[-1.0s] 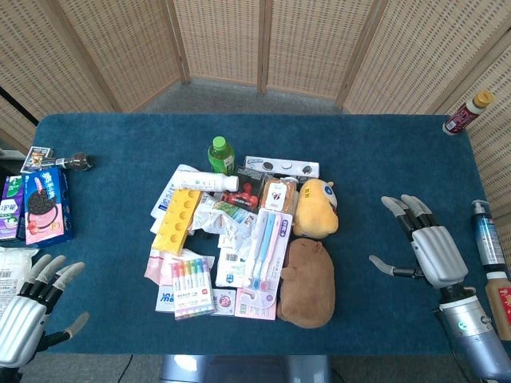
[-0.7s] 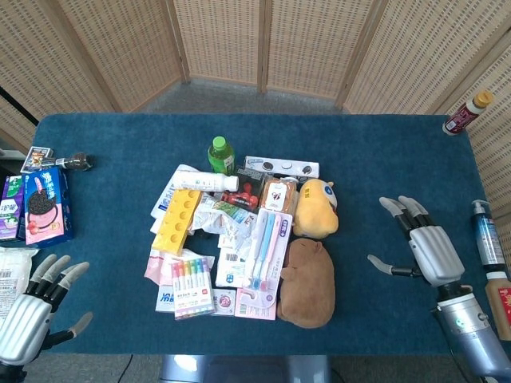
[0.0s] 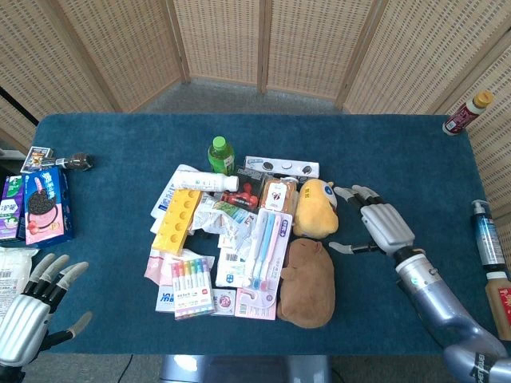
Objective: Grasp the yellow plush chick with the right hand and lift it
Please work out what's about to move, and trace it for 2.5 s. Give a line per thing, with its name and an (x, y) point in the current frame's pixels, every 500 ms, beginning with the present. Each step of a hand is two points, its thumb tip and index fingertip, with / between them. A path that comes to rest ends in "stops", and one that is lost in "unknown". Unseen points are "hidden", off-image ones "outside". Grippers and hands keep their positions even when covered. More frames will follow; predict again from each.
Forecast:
yellow plush chick: (316, 208) (316, 208) (317, 204) (324, 205) (345, 188) (354, 176)
left robot hand: (90, 313)/(87, 263) (85, 314)/(80, 266) (76, 316)/(69, 267) (74, 316)/(67, 267) (80, 318)/(73, 269) (81, 323)/(74, 274)
right robot hand: (330, 244)/(335, 189) (308, 227)/(313, 180) (304, 223)/(315, 177) (315, 221)/(321, 180) (335, 211)/(343, 162) (350, 205)/(364, 147)

